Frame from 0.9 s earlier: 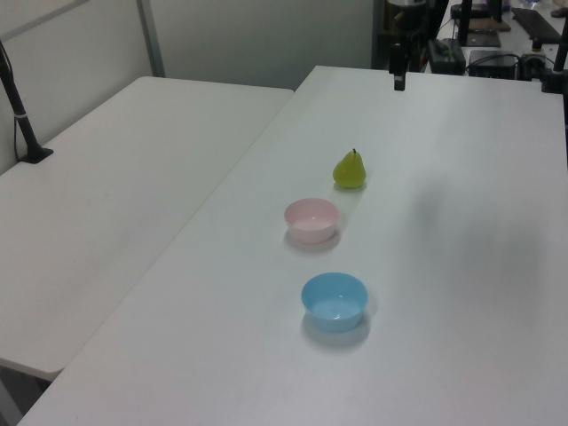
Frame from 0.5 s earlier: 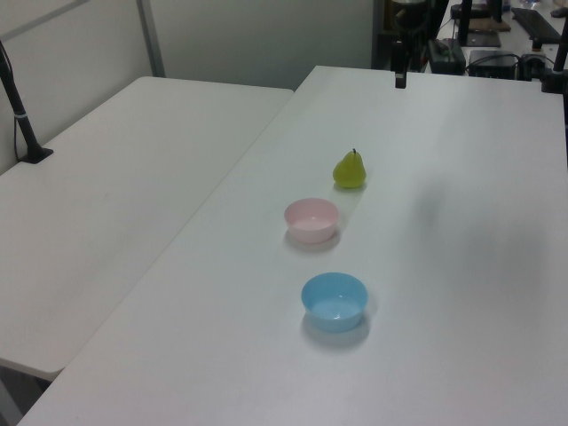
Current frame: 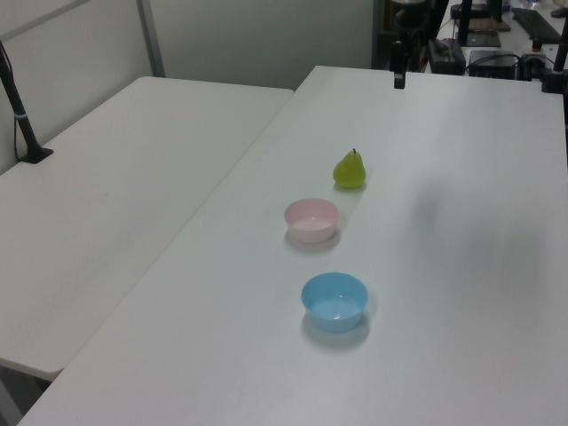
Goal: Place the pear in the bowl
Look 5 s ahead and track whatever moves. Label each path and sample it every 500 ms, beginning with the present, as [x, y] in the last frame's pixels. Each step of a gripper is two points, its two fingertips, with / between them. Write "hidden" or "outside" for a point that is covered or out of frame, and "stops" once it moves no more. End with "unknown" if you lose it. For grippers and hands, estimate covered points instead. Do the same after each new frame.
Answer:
green pear: [350, 171] [350, 171] [350, 171] [350, 171] [348, 170] [338, 150] [321, 175] [313, 199] [311, 216] stops
gripper: [414, 71]/[401, 88] [385, 104]/[374, 122] [363, 144]/[354, 164] [357, 159]/[349, 179] [352, 164]/[347, 179] [345, 132]/[338, 145] [323, 158]/[316, 172] [317, 197]/[310, 213] [318, 199]/[309, 221] [323, 163]/[311, 185] [391, 85]/[375, 102]

